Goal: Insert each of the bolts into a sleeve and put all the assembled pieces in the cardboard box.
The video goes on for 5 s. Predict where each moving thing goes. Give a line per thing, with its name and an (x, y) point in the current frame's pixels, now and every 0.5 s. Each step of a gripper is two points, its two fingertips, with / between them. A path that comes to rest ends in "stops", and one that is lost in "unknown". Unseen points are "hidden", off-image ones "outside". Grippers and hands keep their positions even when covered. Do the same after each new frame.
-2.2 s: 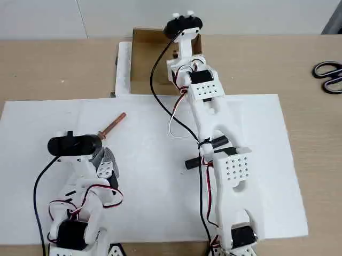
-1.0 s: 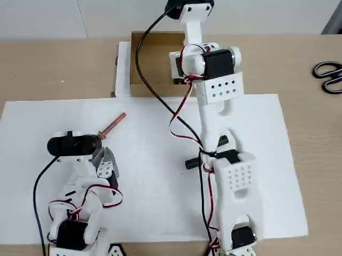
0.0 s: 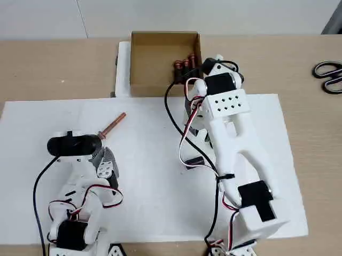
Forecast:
black sleeve: (219, 142) (219, 142) (219, 142) (219, 142) (219, 141) (218, 141) (215, 139) (218, 139) (219, 135) (221, 134) (226, 142)
left gripper: (103, 147)/(106, 147) (103, 147)/(106, 147) (103, 147)/(106, 147) (103, 147)/(107, 147) (104, 147)/(107, 147) (104, 147)/(107, 147) (104, 147)/(107, 147) (104, 147)/(107, 147) (103, 145)/(106, 146) (100, 138)/(104, 138) (97, 124)/(101, 123)
right gripper: (194, 134)/(205, 127) (205, 134)/(219, 126) (206, 137)/(223, 129) (211, 138)/(228, 132) (212, 139)/(228, 133) (209, 140)/(224, 133) (209, 141)/(221, 134) (211, 140)/(223, 134) (213, 135)/(224, 130) (215, 135)/(226, 129) (219, 143)/(231, 137)

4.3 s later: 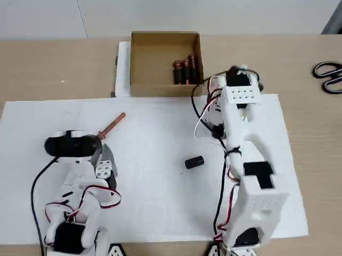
black sleeve: (219, 131) (224, 139) (229, 147) (243, 151) (250, 153) stops
left gripper: (102, 143)/(105, 144) (99, 129)/(102, 129) (96, 115)/(99, 114) (81, 142)/(83, 140) (75, 163)/(79, 161) (76, 165)/(80, 162) (79, 167)/(96, 155) (83, 174)/(95, 164) (81, 176)/(91, 167) (77, 167)/(87, 160) (78, 166)/(87, 159)
right gripper: (213, 132)/(224, 126) (218, 140)/(229, 134) (222, 148)/(234, 141) (237, 151)/(248, 145) (243, 152)/(255, 146) stops

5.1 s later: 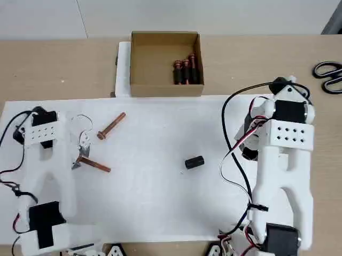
copper bolt: (92, 163) (92, 166) (92, 169) (85, 150) (105, 129) (110, 129) (110, 134) (118, 139) (134, 146) (145, 151) (147, 152)
black sleeve: (250, 151) (250, 151) (250, 151) (255, 148) (240, 139) hidden hidden (178, 159) (173, 163) (167, 168) (164, 171)
left gripper: (78, 166)/(88, 159) (80, 167)/(87, 161) (82, 167)/(87, 163) (73, 147)/(79, 142) (97, 122)/(103, 119) (103, 122)/(110, 120) (103, 129)/(111, 128) (107, 133)/(117, 131) (122, 138)/(132, 135) (133, 141)/(143, 139) (135, 143)/(145, 140)
right gripper: (243, 151)/(255, 145) (243, 151)/(255, 145) (243, 151)/(255, 145) (248, 148)/(260, 143) (233, 141)/(246, 139) (215, 148)/(228, 145) (197, 158)/(209, 152) (180, 163)/(191, 155) (168, 168)/(178, 159) (162, 172)/(173, 164) (159, 175)/(169, 167)

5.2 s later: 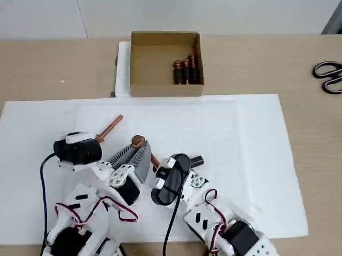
copper bolt: (148, 153) (149, 155) (157, 166) (162, 172) (167, 174) (176, 170) hidden hidden (193, 88) (182, 62) (170, 63)
black sleeve: (161, 173) (161, 172) hidden hidden hidden hidden hidden hidden (194, 90) (183, 63) hidden
left gripper: (136, 143)/(146, 141) (138, 145)/(148, 143) (146, 156)/(156, 155) (151, 162)/(161, 161) (152, 161)/(166, 168) (144, 157)/(166, 167) (114, 144)/(129, 148) (99, 148)/(104, 148) (100, 155)/(104, 155) stops
right gripper: (158, 177)/(167, 169) (158, 177)/(167, 168) (157, 177)/(167, 169) (158, 178)/(167, 169) (161, 179)/(171, 170) (170, 174)/(181, 165) (182, 165)/(193, 157) (196, 149)/(207, 143) (192, 105)/(205, 101) (177, 65)/(190, 62) (165, 67)/(177, 63)

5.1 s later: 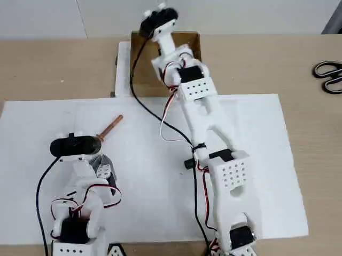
right gripper: (162, 69)/(174, 65) (164, 71)/(177, 67) (168, 80)/(181, 79) (180, 104)/(190, 102) (201, 141)/(205, 128) (201, 161)/(203, 146) (196, 166)/(194, 150) (194, 169)/(192, 154) (194, 167)/(191, 156) (194, 165)/(192, 155) (196, 151)/(194, 141)

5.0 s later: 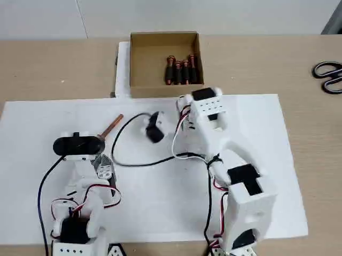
copper bolt: (110, 129) (110, 129) (110, 129) (110, 129) (110, 129) (110, 129) (110, 129) (110, 129) (109, 127) (109, 124) (111, 115)
left gripper: (100, 154)/(104, 154) (97, 141)/(101, 141) (93, 123)/(98, 123) (90, 105)/(94, 105) (92, 95)/(97, 95) (99, 113)/(103, 113) (96, 125)/(103, 127) (97, 125)/(107, 133) (103, 123)/(110, 132) (107, 121)/(113, 126) (108, 111)/(115, 113)
right gripper: (196, 151)/(194, 141) (211, 141)/(215, 131) (223, 154)/(229, 145) (234, 168)/(242, 159) (244, 179)/(253, 171) (244, 179)/(253, 171) (251, 180)/(261, 172) stops

